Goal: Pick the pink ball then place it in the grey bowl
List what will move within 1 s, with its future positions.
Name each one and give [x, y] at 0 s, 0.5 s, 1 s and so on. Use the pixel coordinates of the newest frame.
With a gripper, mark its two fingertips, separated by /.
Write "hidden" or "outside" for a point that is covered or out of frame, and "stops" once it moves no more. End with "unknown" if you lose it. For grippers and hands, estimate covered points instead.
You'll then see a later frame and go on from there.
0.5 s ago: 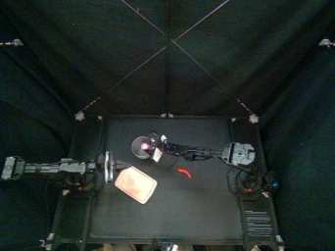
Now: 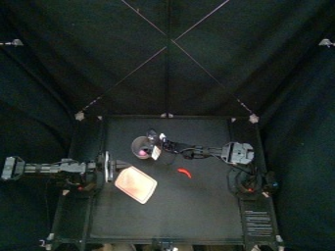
right gripper: [143, 141]/[139, 150] [158, 148]/[155, 157] [182, 158]/[181, 171]

